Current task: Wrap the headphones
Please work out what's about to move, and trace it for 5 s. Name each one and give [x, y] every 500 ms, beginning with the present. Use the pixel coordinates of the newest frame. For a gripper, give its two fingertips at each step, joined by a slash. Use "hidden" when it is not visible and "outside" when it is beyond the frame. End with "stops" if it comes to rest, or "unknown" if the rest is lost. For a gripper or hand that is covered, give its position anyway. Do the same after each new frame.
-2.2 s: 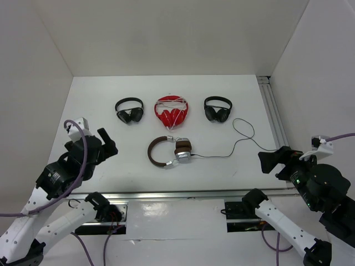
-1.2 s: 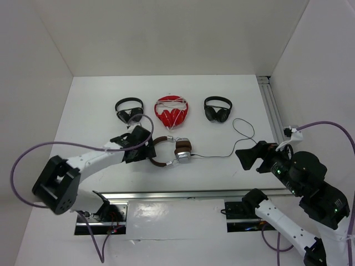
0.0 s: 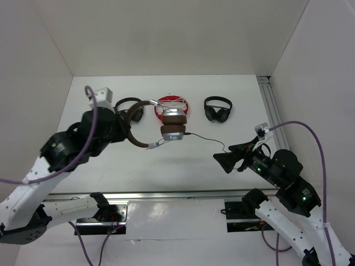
brown and silver headphones: [156, 124] [142, 118] [139, 119] [140, 122] [144, 130] [166, 151] [176, 162] [180, 169] [180, 175] [179, 177] [180, 172]
robot's left gripper: [130, 126]/[130, 126] [111, 116]/[111, 116] [109, 118]/[109, 118] [111, 119]/[111, 119] [116, 125]/[116, 125] [145, 136]/[145, 136] [160, 147]/[160, 147] [166, 151]/[166, 151] [169, 157]/[169, 157] [167, 156]/[167, 156] [168, 150]/[168, 150]
robot's right gripper: [214, 154]/[228, 146] [197, 150]/[208, 140] [197, 146]/[206, 139] [199, 143]/[200, 142] [212, 133]/[212, 133] [205, 139]/[205, 139] [201, 141]/[201, 141] [197, 143]/[198, 142] [193, 142]/[195, 140] [191, 145]/[193, 143] [187, 151]/[190, 146]

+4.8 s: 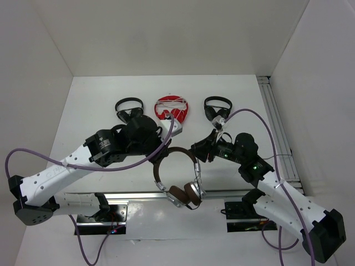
brown and silver headphones: [179, 177] [181, 165] [179, 156] [174, 148] [171, 143] [167, 134] [165, 132] [164, 132] [163, 132] [161, 133] [158, 131]
robot's left gripper: [168, 154]/[168, 154] [167, 142]/[167, 142] [159, 136]/[159, 136] [152, 131]/[152, 131] [147, 130]/[147, 130] [141, 125]/[141, 125] [139, 124]/[139, 124] [138, 124]/[138, 124] [137, 124]/[137, 124] [136, 125]/[136, 125] [131, 126]/[131, 126]
robot's right gripper: [188, 150]/[191, 146] [187, 150]/[191, 145] [181, 157]/[188, 147] [191, 146]/[202, 136] [186, 148]/[197, 138] [196, 148]/[206, 136] [197, 136]/[211, 130] [197, 133]/[211, 128] [183, 147]/[194, 138] [185, 145]/[186, 144] [172, 163]/[172, 163]

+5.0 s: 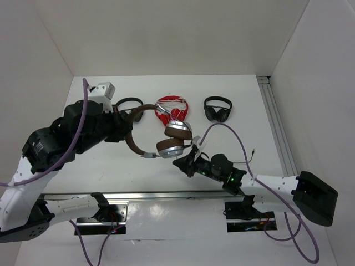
brown and silver headphones: [158, 131] [158, 129] [157, 123] [153, 117] [146, 113] [147, 129] [145, 134] [138, 129] [134, 124] [137, 127] [151, 136]
robot's left gripper: [132, 126]/[132, 126] [131, 127]/[131, 127] [132, 127]/[132, 127] [128, 120]/[128, 120] [121, 117]/[121, 117] [123, 131]/[123, 131] [121, 139]/[121, 139] [114, 138]/[114, 138] [107, 129]/[107, 129] [113, 131]/[113, 131] [126, 135]/[126, 135]
robot's right gripper: [173, 161]/[173, 161] [160, 182]/[160, 182] [148, 187]/[148, 186] [150, 200]/[151, 198] [140, 215]/[140, 215] [136, 195]/[136, 195] [149, 177]/[149, 177] [159, 170]/[159, 170] [159, 181]/[159, 181] [153, 181]/[153, 181] [147, 141]/[147, 141]

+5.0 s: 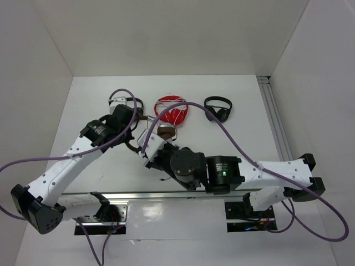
brown and silver headphones: [151, 135] [158, 148] [162, 150] [164, 156] [162, 144] [165, 126] [167, 123] [163, 122] [161, 122] [156, 120] [147, 115]
robot's left gripper: [126, 135]/[126, 135] [134, 141]/[134, 141] [136, 144]/[136, 144] [142, 144]/[142, 144] [136, 133]/[136, 133] [137, 119]/[137, 119] [137, 121]/[137, 121] [134, 122]/[134, 122] [132, 123]/[132, 123] [131, 124]/[131, 124] [119, 121]/[119, 121]
robot's right gripper: [147, 140]/[147, 140] [164, 112]/[164, 112] [185, 103]/[185, 103] [183, 108]/[183, 108] [177, 121]/[177, 121] [167, 133]/[167, 132] [160, 140]/[160, 140] [156, 148]/[156, 147] [156, 153]/[156, 152] [153, 156]/[153, 155] [153, 173]/[153, 173]

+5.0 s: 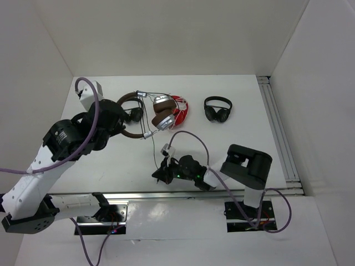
brown and silver headphones: [146, 115] [140, 115] [153, 136] [167, 161] [166, 176] [165, 177] [165, 167] [164, 157] [160, 146] [165, 152] [174, 169]
robot's left gripper: [118, 120]/[118, 120] [115, 118]/[115, 118] [129, 137]/[129, 137] [145, 148]/[145, 148] [147, 161]/[147, 161] [148, 160]/[148, 160] [144, 151]/[144, 151] [143, 146]/[143, 146] [132, 136]/[132, 136] [144, 146]/[144, 146] [158, 164]/[158, 164]
robot's right gripper: [152, 174]/[152, 174] [142, 193]/[142, 193] [141, 188]/[141, 188] [154, 174]/[154, 174] [175, 152]/[175, 152] [181, 145]/[181, 145] [184, 143]/[184, 142] [182, 140]/[189, 133] [188, 136]/[205, 123] [193, 129]/[210, 119] [201, 111]/[223, 104]

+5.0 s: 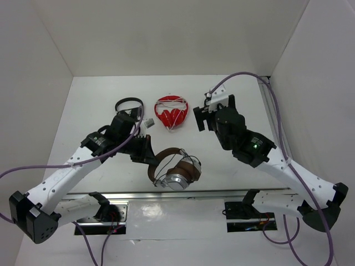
brown and silver headphones: [174, 169] [177, 169] [178, 163] [174, 153] [174, 152] [176, 156] [177, 162] [175, 166] [182, 154] [197, 143] [209, 142]
robot's left gripper: [158, 164]/[158, 164] [160, 165]/[160, 165] [162, 161]/[162, 161] [155, 153]/[155, 153] [155, 149]/[155, 149] [156, 152]/[156, 152] [158, 156]/[158, 156] [157, 159]/[157, 159] [156, 151]/[156, 151] [182, 138]/[182, 138] [191, 141]/[191, 141]
robot's right gripper: [200, 113]/[221, 105] [194, 117]/[215, 107] [189, 126]/[207, 115] [185, 141]/[198, 127] [180, 149]/[185, 144] [179, 148]/[187, 140] [178, 144]/[188, 135] [180, 144]/[188, 137] [198, 122]/[214, 117] [211, 127]/[229, 122] [211, 132]/[228, 127]

